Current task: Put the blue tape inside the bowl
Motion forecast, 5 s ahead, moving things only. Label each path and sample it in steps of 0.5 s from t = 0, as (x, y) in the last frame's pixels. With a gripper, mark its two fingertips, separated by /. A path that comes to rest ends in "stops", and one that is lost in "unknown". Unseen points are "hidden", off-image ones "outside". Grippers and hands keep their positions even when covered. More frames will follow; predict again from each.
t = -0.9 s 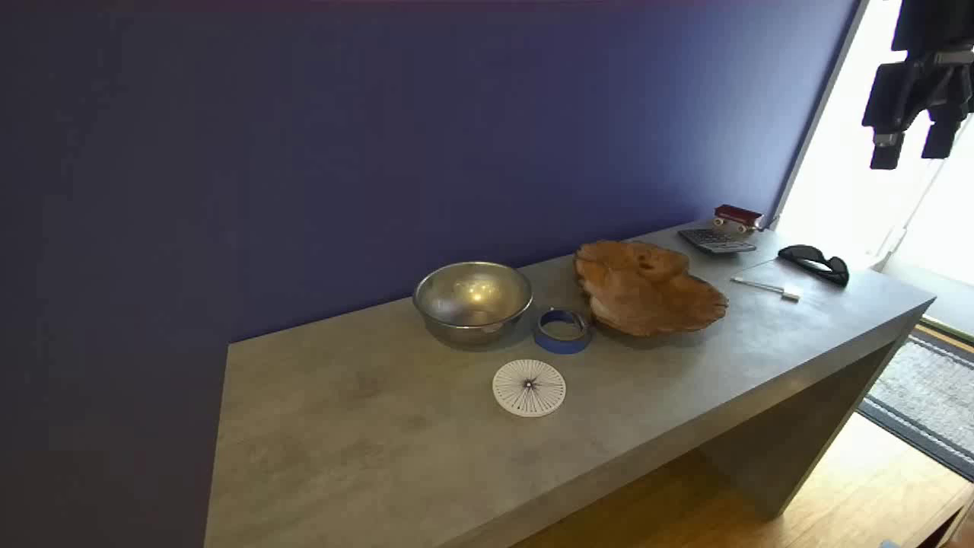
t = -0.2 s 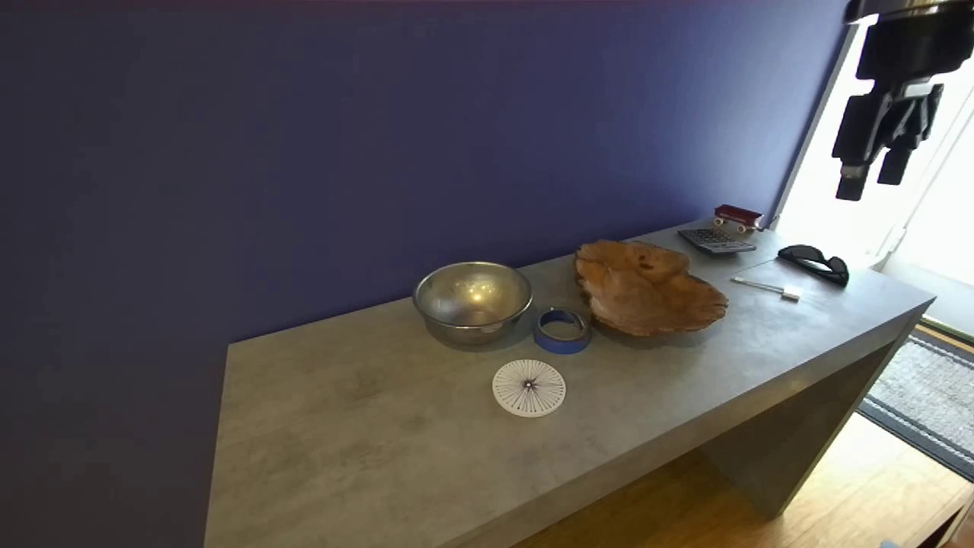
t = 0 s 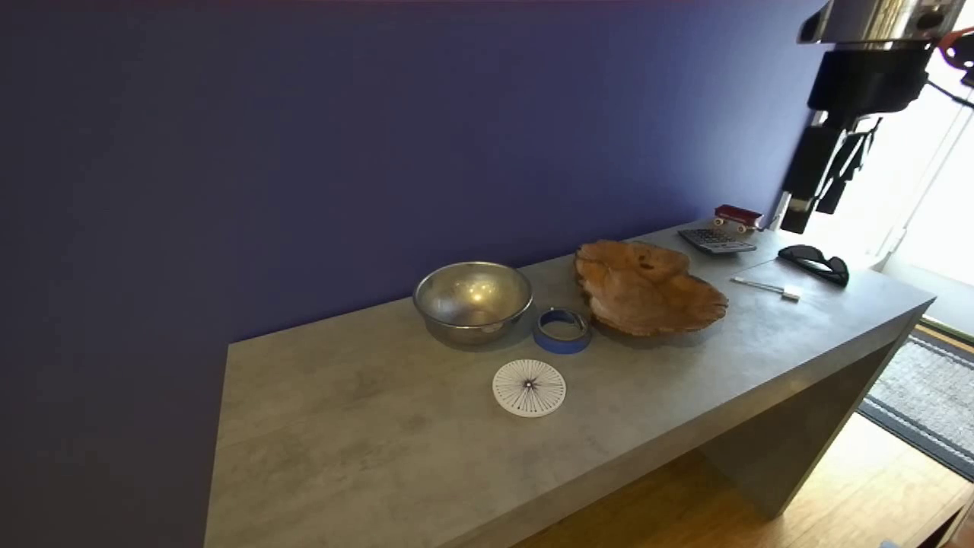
gripper: (821, 212)/(792, 230) (728, 247)/(714, 275) (681, 268)/(680, 300) (637, 312)/(643, 350) (617, 289)/(623, 327) (597, 299)/(604, 339) (596, 304)/(604, 344) (574, 316)/(581, 357) (560, 332)/(568, 365) (555, 345)/(557, 357) (571, 359)/(572, 365)

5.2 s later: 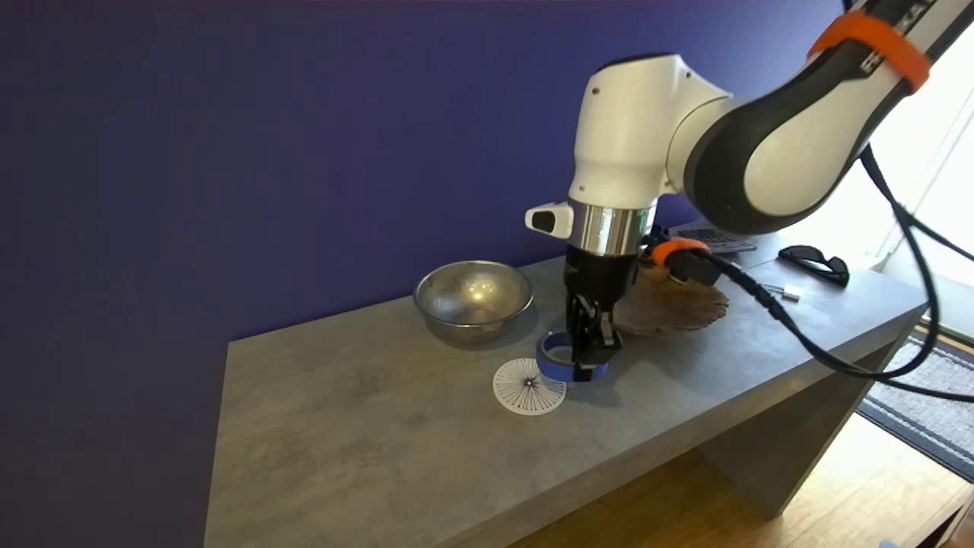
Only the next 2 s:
blue tape roll: (572, 356) (545, 287) (517, 241) (491, 264) (475, 285)
gripper: (577, 373)/(579, 379) (567, 325)/(571, 331) (518, 247)/(519, 252) (483, 284)/(483, 289) (469, 299)/(469, 308)

